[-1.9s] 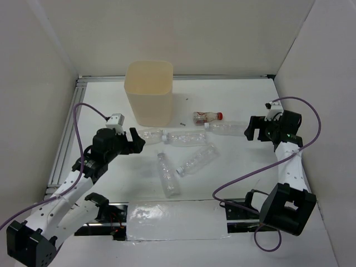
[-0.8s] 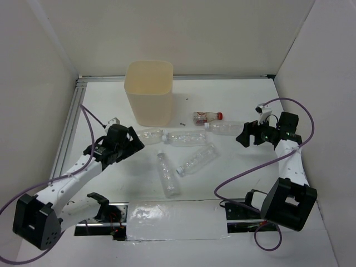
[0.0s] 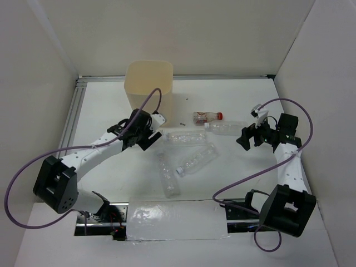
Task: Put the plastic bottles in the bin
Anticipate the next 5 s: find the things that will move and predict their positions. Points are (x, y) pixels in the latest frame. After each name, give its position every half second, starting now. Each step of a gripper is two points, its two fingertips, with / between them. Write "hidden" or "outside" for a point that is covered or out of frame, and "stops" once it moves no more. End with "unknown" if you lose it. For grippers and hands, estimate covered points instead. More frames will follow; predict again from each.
clear plastic bottle: (145, 137) (149, 143) (157, 150) (163, 116) hidden (155, 100) (154, 103) stops
clear plastic bottle: (197, 160) (197, 160) (197, 160) (197, 160) (197, 160) (197, 160) (197, 161) (197, 165) (188, 145) (164, 92) (148, 84)
robot's left gripper: (136, 128)/(147, 141) (140, 133)/(148, 146) (150, 144)/(155, 152) (161, 113)/(169, 122) (145, 53)/(157, 56) (136, 55)/(157, 58) (133, 117)/(151, 122) (144, 168)/(161, 169) (153, 171)/(170, 173) (153, 175)/(170, 177) (154, 178)/(171, 180)
robot's right gripper: (237, 140)/(250, 130) (236, 141)/(249, 131) (237, 142)/(244, 134) (234, 146)/(244, 133) (237, 145)/(241, 139) (228, 156)/(233, 136) (207, 161)/(203, 141) (202, 171)/(194, 157) (196, 161)/(193, 152) (169, 97)/(173, 85) (142, 79)/(150, 63)

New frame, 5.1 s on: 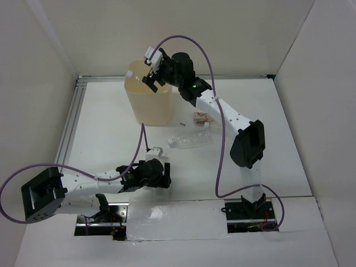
clear plastic bottle: (190, 139) (190, 139) (190, 139) (190, 139) (190, 139) (190, 139) (183, 133) (153, 76) (143, 82) (144, 88) (144, 91)
clear plastic bottle: (163, 177) (166, 177) (181, 124) (153, 58) (152, 75) (148, 84) stops
clear plastic bottle: (146, 85) (148, 98) (149, 98) hidden hidden (149, 98) stops
robot's left gripper: (154, 178)/(170, 181) (163, 180)/(173, 183) (181, 118)/(192, 123) (148, 65)/(162, 65) (142, 67)/(163, 69) (140, 156)/(156, 161) (141, 166)/(158, 169) (150, 162)/(166, 168) (154, 165)/(169, 173) (160, 166)/(175, 175) (170, 166)/(184, 175)
robot's right gripper: (143, 80)/(153, 62) (190, 59)/(204, 46) (219, 126)/(230, 111) (224, 135)/(236, 119) (205, 152)/(205, 132) (195, 148)/(192, 130) (185, 139)/(183, 131) (160, 84)/(162, 71) (138, 83)/(144, 65) (226, 66)/(229, 61) (224, 140)/(228, 123)

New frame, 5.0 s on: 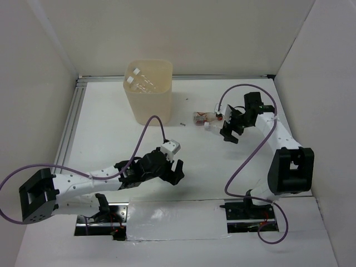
clear plastic bottle: (226, 130) (224, 128) (217, 121) (187, 81) (135, 63) (152, 80) (151, 83) stops
small bottle with red cap: (207, 117) (207, 117) (207, 117) (207, 117) (207, 117) (207, 117) (207, 117) (207, 118) (204, 110) (183, 74) (149, 70)
robot's left gripper: (170, 166)/(184, 175) (170, 167)/(184, 176) (169, 167)/(183, 176) (166, 169)/(180, 178) (165, 169)/(179, 178) (176, 157)/(189, 170) (169, 164)/(183, 175) (162, 169)/(177, 178) stops
robot's right gripper: (224, 140)/(228, 123) (225, 136)/(229, 120) (225, 140)/(226, 131) (190, 86)/(192, 74) (135, 75)/(142, 58) (197, 62)/(205, 50) (210, 123)/(210, 106) (206, 130)/(204, 114) (201, 125)/(200, 116) (164, 61)/(168, 46) (140, 76)/(146, 60)

